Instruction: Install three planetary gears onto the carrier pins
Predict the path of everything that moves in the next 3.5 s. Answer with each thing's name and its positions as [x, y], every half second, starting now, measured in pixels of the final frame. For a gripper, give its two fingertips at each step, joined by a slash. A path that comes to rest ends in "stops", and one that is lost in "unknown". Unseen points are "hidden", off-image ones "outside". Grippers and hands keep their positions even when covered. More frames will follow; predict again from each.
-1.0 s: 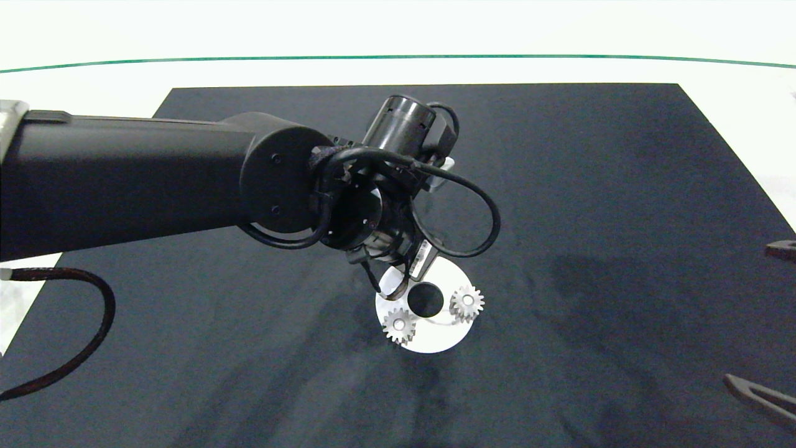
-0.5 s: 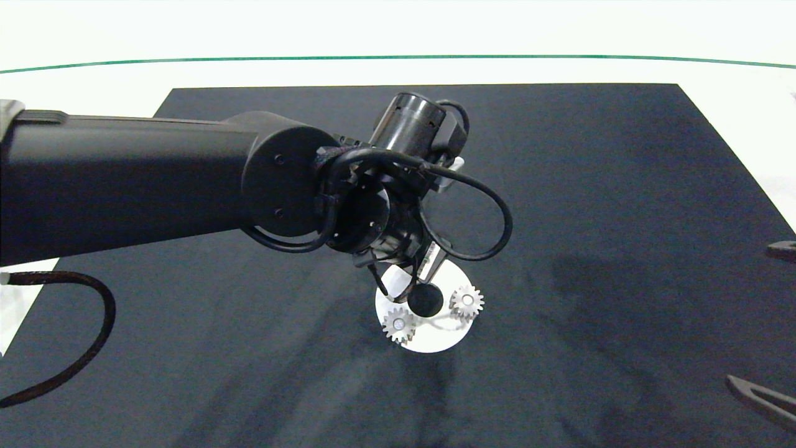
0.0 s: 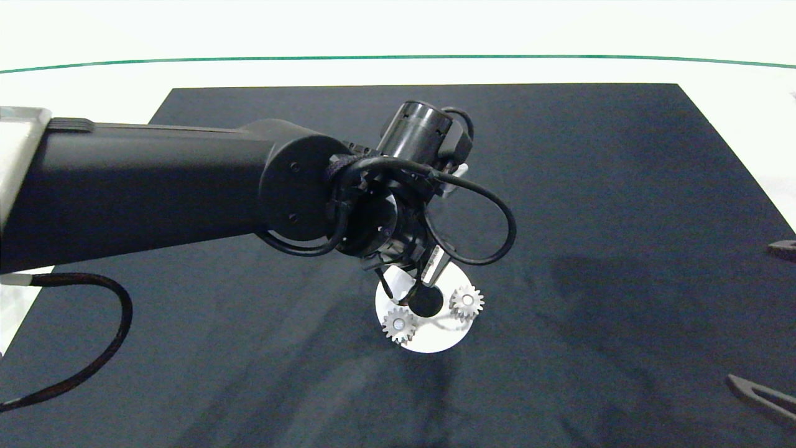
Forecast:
robot's left gripper: [415, 245]/[425, 252] [417, 246]/[426, 253] [418, 246]/[427, 253] [416, 247]/[425, 254] [414, 246]/[423, 253] [392, 231]/[448, 269] [390, 229]/[448, 266] [317, 179]/[387, 212]
robot's right gripper: [735, 369]/[776, 247] [733, 370]/[775, 248] [730, 370]/[772, 249] [730, 371]/[772, 250] [730, 372]/[771, 250] [730, 375]/[770, 252] [731, 376]/[770, 252] [735, 350]/[788, 239]

